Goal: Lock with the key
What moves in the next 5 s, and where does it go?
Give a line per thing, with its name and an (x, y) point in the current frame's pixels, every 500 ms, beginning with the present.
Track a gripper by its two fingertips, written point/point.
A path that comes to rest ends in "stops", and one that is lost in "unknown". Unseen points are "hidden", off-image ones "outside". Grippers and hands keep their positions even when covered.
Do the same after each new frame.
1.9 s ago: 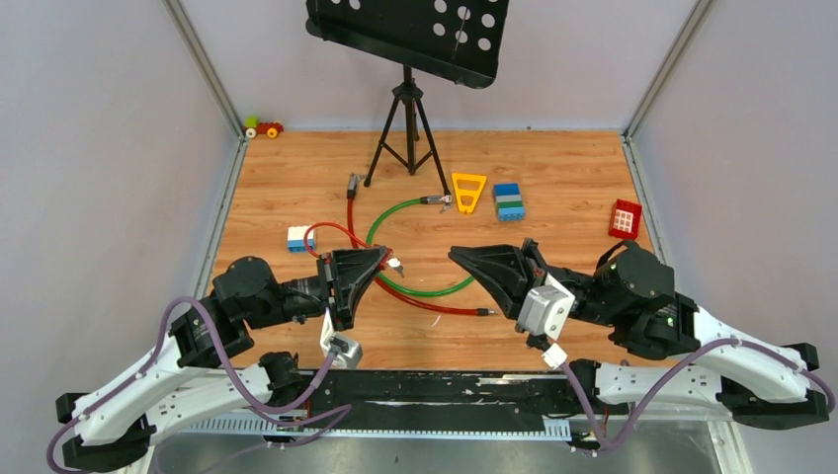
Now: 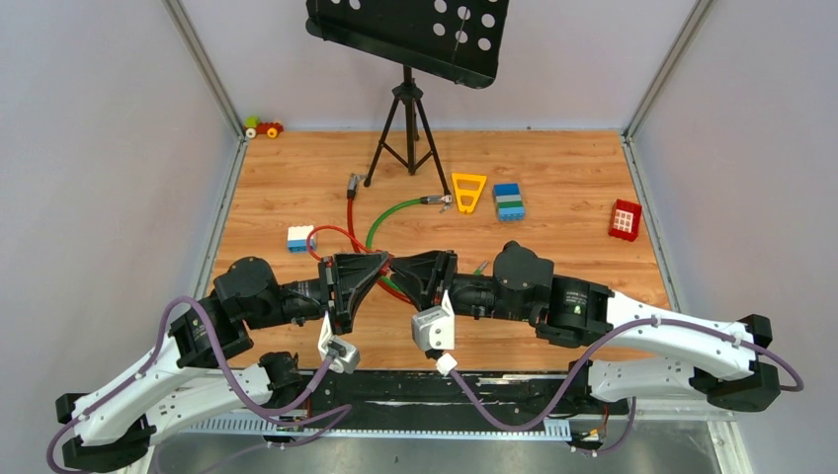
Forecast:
robot's right gripper: (390, 277)/(389, 265) (391, 269)/(391, 263) (391, 268)/(391, 266) (390, 269)/(390, 267) (405, 276)/(405, 274) (404, 278)/(404, 276) (408, 278)/(408, 276) (414, 276)/(414, 276) (421, 283)/(424, 265) (389, 287)/(393, 266) (386, 278)/(388, 265)

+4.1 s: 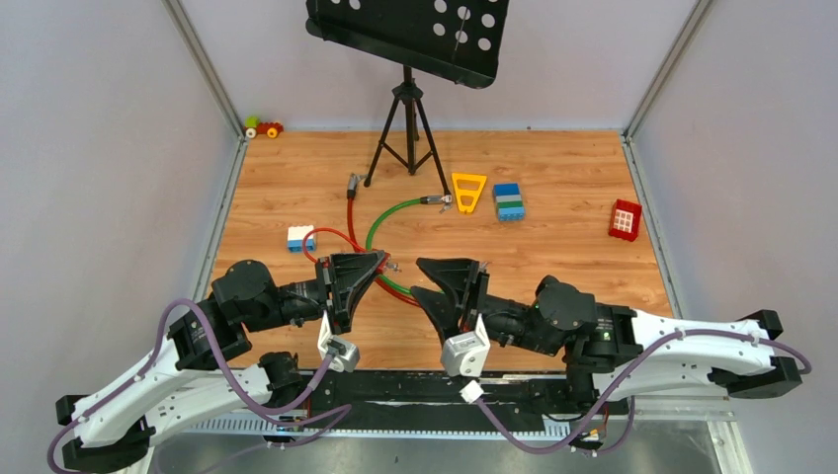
robot's right gripper: (410, 290)/(414, 266) (389, 284)/(393, 264) (386, 276)/(387, 266) (387, 272)/(388, 265) (388, 267)/(388, 266) (392, 267)/(392, 258) (390, 268)/(391, 260) (390, 266)/(391, 260) (399, 268)/(400, 262) (423, 266)/(423, 264) (421, 268)/(422, 267)

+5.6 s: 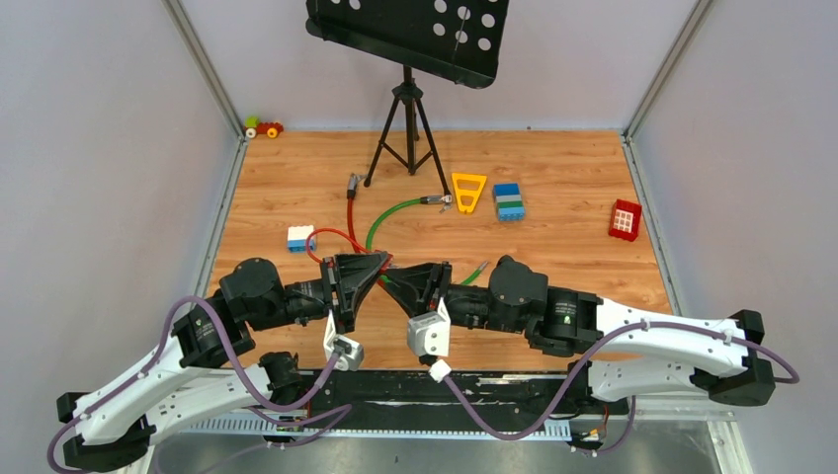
robot's right gripper: (384, 285)/(384, 275) (386, 277)/(386, 267) (389, 270)/(389, 263) (389, 268)/(389, 263) (390, 262)/(390, 257) (389, 263)/(389, 256) (390, 262)/(390, 261) (398, 256)/(398, 254) (411, 249)/(412, 248) (416, 248)/(417, 247) (430, 257)/(431, 255)

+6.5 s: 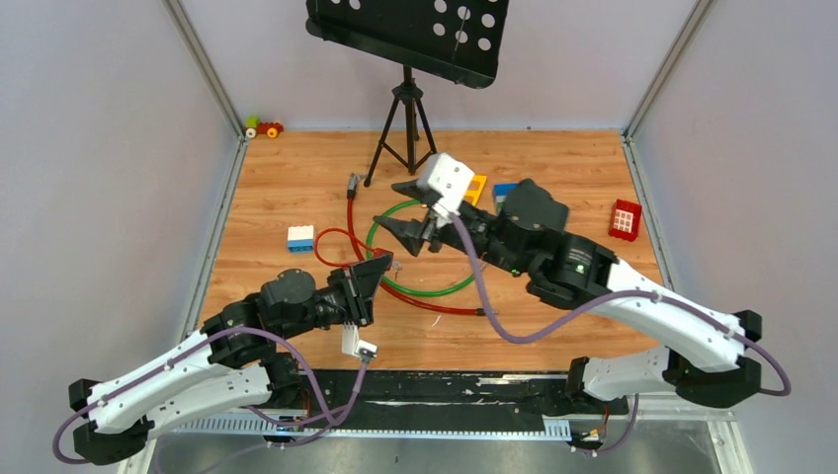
red cable padlock: (357, 251) (359, 253) (360, 255) (361, 257) (362, 258) (363, 260) (364, 262) (365, 264) stops
small silver keys: (397, 266) (398, 267) (400, 267) (402, 268) (403, 269) (405, 270) (406, 271) stops
robot's left gripper: (388, 258)/(386, 259) (391, 267)/(389, 268) (393, 269)/(391, 270) (392, 271)/(390, 272) (400, 279)/(398, 279) (413, 298)/(411, 300) (407, 253)/(409, 257) (402, 251)/(404, 256) (405, 268)/(406, 272) stops
robot's right gripper: (374, 217)/(389, 189) (357, 236)/(370, 215) (353, 252)/(364, 233) (354, 248)/(355, 246) (359, 253)/(360, 251) (373, 237)/(384, 212) (424, 269)/(427, 240) (421, 282)/(419, 256) (406, 283)/(403, 264) stops

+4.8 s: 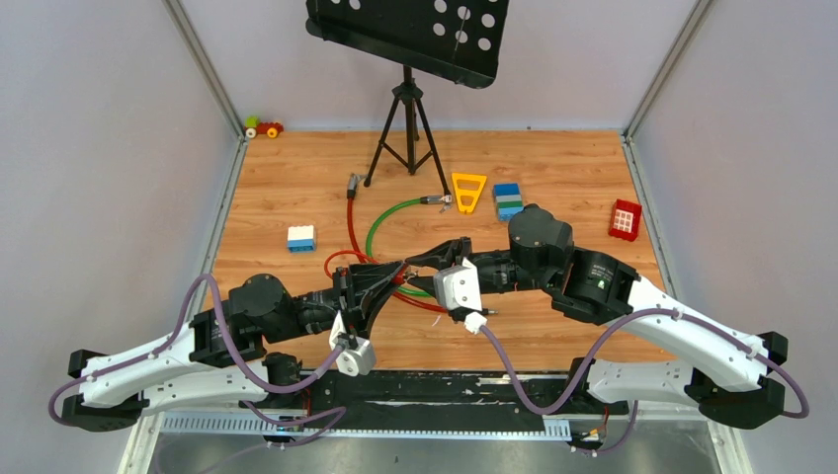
red cable padlock: (368, 268) (368, 268) (365, 268) (360, 265) (361, 261) (362, 260) (361, 262) (351, 263) (356, 264) stops
robot's right gripper: (407, 281)/(405, 264) (408, 274)/(407, 270) (407, 273)/(406, 269) (404, 272)/(404, 268) (405, 271)/(405, 267) (405, 272)/(406, 268) (420, 270)/(421, 267) (425, 272)/(427, 259) (401, 283)/(401, 269) (398, 284)/(397, 272) (399, 276)/(399, 274)

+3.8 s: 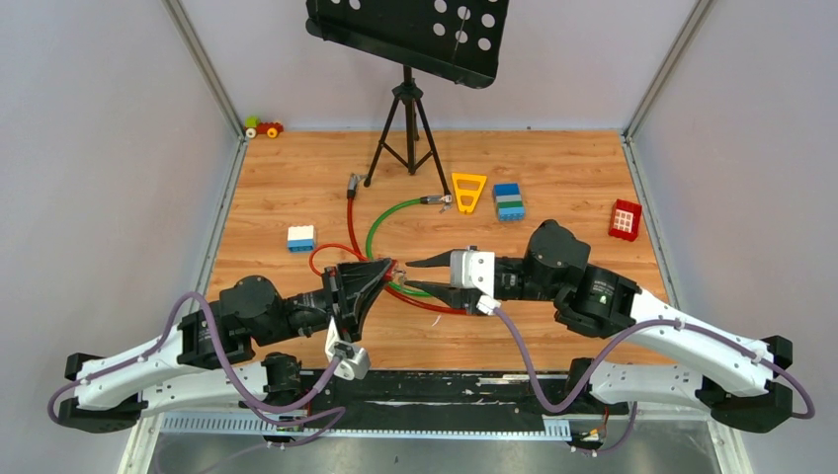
red cable padlock: (355, 263) (358, 264) (361, 264) (363, 264) (367, 265) (371, 268) (373, 270) (365, 269) (357, 269) (353, 263) (355, 250)
small silver keys: (401, 275) (403, 276) (405, 275) (408, 274) (412, 275) (416, 278) (417, 280) (410, 278) (403, 277) (400, 273) (403, 255)
robot's left gripper: (394, 268)/(395, 271) (397, 270)/(398, 274) (397, 271)/(397, 274) (398, 269)/(398, 273) (404, 269)/(404, 273) (409, 275)/(409, 278) (409, 275)/(409, 278) (407, 273)/(407, 276) (405, 279)/(405, 282) (391, 271)/(391, 275) (397, 250)/(397, 252)
robot's right gripper: (404, 282)/(405, 267) (399, 283)/(399, 270) (399, 277)/(399, 275) (405, 274)/(405, 273) (415, 272)/(415, 270) (420, 279)/(420, 277) (419, 280)/(419, 279) (418, 278)/(418, 277) (428, 286)/(429, 285) (446, 279)/(449, 268) (417, 252)/(432, 235)

